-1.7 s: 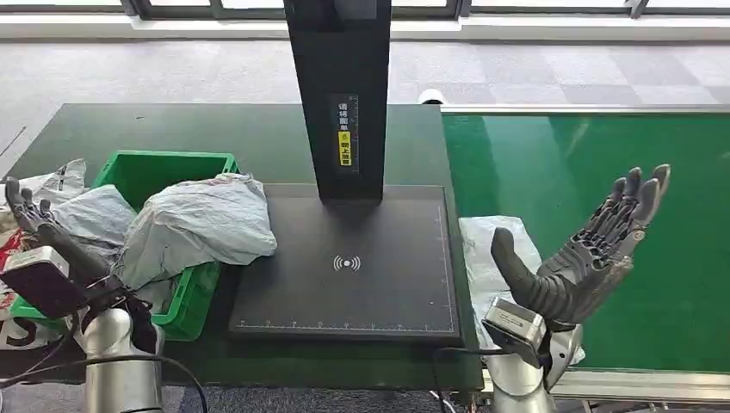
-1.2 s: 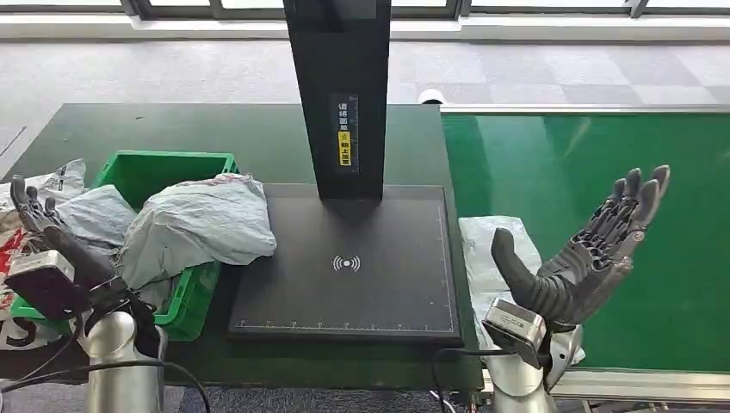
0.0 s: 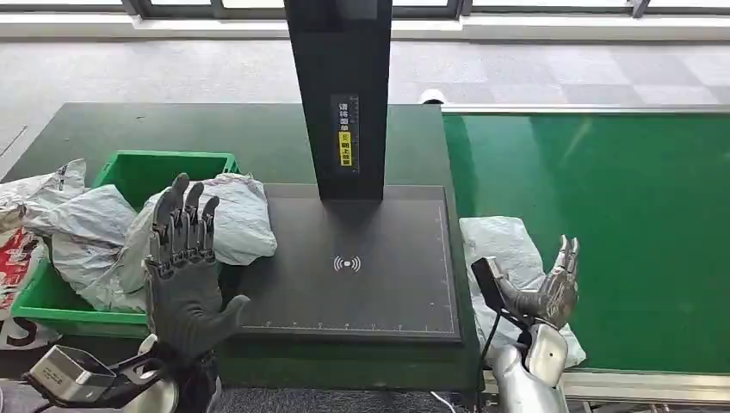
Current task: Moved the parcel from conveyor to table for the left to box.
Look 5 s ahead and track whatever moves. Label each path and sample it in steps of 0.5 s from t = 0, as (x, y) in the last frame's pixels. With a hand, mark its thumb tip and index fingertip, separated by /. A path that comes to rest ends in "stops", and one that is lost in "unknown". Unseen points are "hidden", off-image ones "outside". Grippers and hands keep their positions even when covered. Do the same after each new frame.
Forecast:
flat grey mailer parcel: (516, 293) (515, 293) (511, 292) (509, 294) (513, 299) (514, 300) (513, 306) stops
left robot hand: (243, 300)/(184, 177) (252, 301)/(197, 180) (258, 301)/(206, 182) (264, 299)/(214, 184) stops
right robot hand: (492, 262)/(574, 240) (482, 293)/(531, 266) (477, 293)/(523, 268) (482, 297)/(526, 274) (497, 306)/(536, 284) (500, 306)/(538, 286) (505, 306)/(533, 292) (511, 306)/(527, 298) (564, 273)/(568, 265) (596, 246)/(606, 234) (555, 246)/(633, 220)

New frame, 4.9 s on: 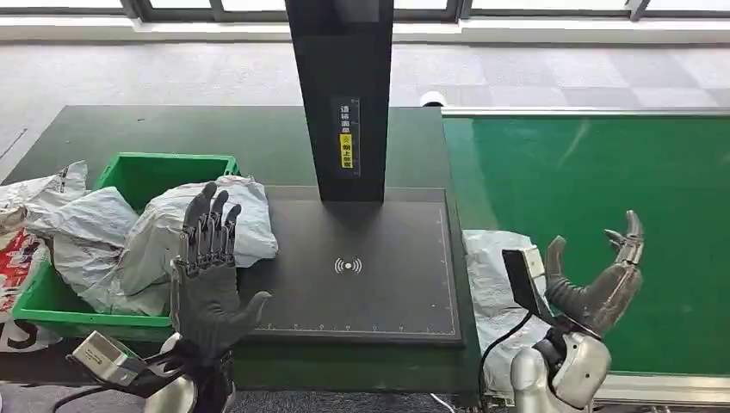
flat grey mailer parcel: (513, 310) (513, 310) (513, 310) (513, 310) (513, 311) (510, 312) (510, 313) (515, 290) (521, 261) (567, 225) (579, 224)
right robot hand: (559, 241)/(631, 213) (542, 266)/(640, 244) (539, 266)/(637, 246) (501, 290)/(541, 268) (496, 301)/(529, 280) (500, 298)/(515, 285) (500, 297)/(511, 287) (511, 279)/(523, 269) (525, 257)/(538, 246) (595, 246)/(613, 234) (607, 246)/(624, 235)

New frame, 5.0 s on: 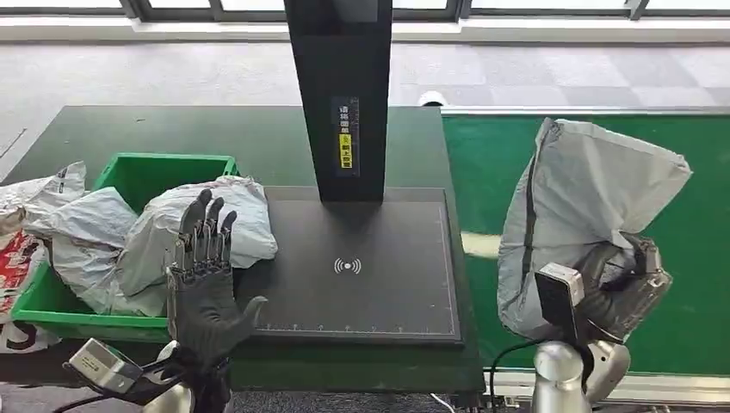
flat grey mailer parcel: (579, 224) (468, 236) (356, 249) (353, 262) (349, 276) (348, 282) (350, 282) (350, 282) (351, 282) (352, 282) (346, 286)
left robot hand: (262, 300)/(208, 192) (274, 288)/(225, 179) (286, 276)/(242, 167) (287, 277)/(242, 168) (287, 277)/(243, 170) (287, 277)/(244, 172) (286, 278)/(242, 172) (343, 273)/(314, 197) (356, 283)/(328, 214) (368, 292)/(343, 232) (363, 274)/(349, 247)
right robot hand: (607, 246)/(624, 235) (493, 239)/(505, 225) (380, 232)/(386, 216) (368, 252)/(383, 210) (357, 272)/(381, 204) (347, 277)/(374, 202) (358, 249)/(421, 176) (448, 233)/(605, 140) (450, 235)/(611, 140) (451, 237)/(618, 139) (451, 237)/(618, 139)

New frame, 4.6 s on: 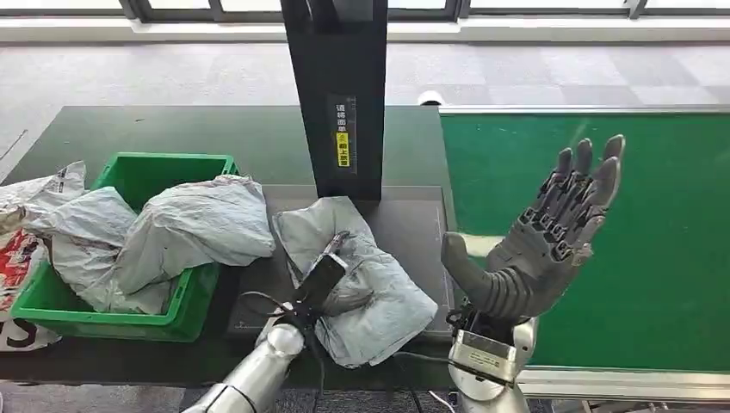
flat grey mailer parcel: (352, 282) (344, 287) (333, 291) (324, 293) (325, 305) (325, 307) (328, 307) (331, 309) (333, 313) (336, 314) (327, 294)
left robot hand: (371, 294)/(346, 235) (360, 269)/(350, 250) (358, 265)/(348, 252) (347, 262)/(339, 256) (318, 228)/(320, 221) (315, 223)/(311, 199) (346, 260)/(349, 228) (361, 273)/(363, 248) (370, 279)/(368, 262) (368, 272)/(364, 261) (343, 246)/(343, 236)
right robot hand: (452, 237)/(619, 139) (451, 237)/(618, 139) (451, 237)/(618, 139) (448, 237)/(615, 138) (452, 237)/(620, 140) (452, 237)/(618, 139) (448, 235)/(611, 138) (447, 235)/(607, 138) stops

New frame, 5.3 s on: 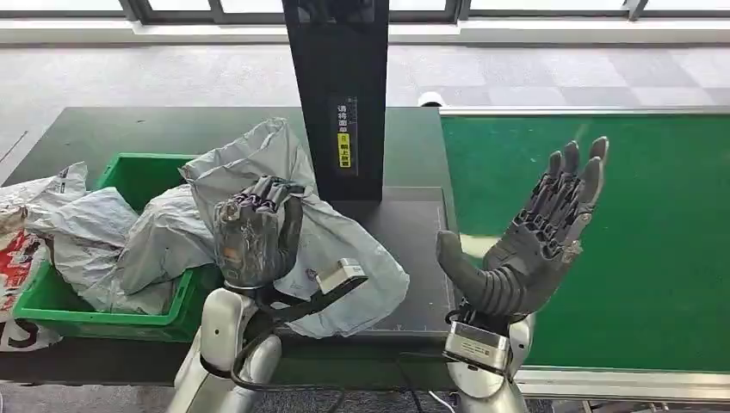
flat grey mailer parcel: (293, 234) (274, 226) (273, 226) (273, 226) (273, 226) (117, 221) (43, 222) (49, 226) (53, 230) (57, 195) (86, 191)
left robot hand: (294, 201)/(300, 188) (273, 195)/(279, 183) (271, 195)/(278, 183) (271, 195)/(277, 183) (271, 195)/(277, 183) outside outside outside outside outside (14, 165)/(8, 158)
right robot hand: (446, 235)/(602, 140) (446, 235)/(602, 140) (446, 235)/(602, 140) (446, 235)/(602, 140) (446, 235)/(602, 140) (421, 253)/(560, 153) (405, 263)/(534, 159) (400, 265)/(526, 159) (397, 266)/(522, 160) stops

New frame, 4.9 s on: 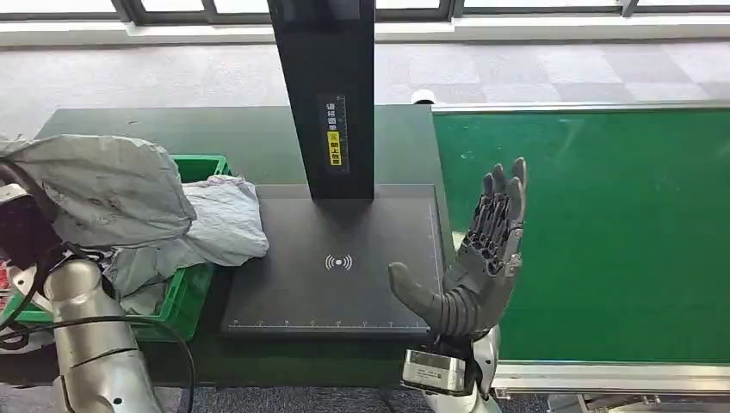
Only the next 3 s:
flat grey mailer parcel: (82, 192) (103, 191) (111, 202) (119, 213) (126, 223) stops
left robot hand: (6, 167)/(0, 161) (48, 157)/(38, 145) (45, 171)/(26, 158) (42, 185)/(15, 172) (59, 200)/(24, 182) (157, 220)/(116, 178) (255, 240)/(207, 174)
right robot hand: (396, 267)/(520, 161) (394, 268)/(519, 162) (393, 269)/(516, 164) (392, 271)/(513, 166) (387, 273)/(503, 169) (366, 279)/(460, 175) (345, 285)/(418, 180)

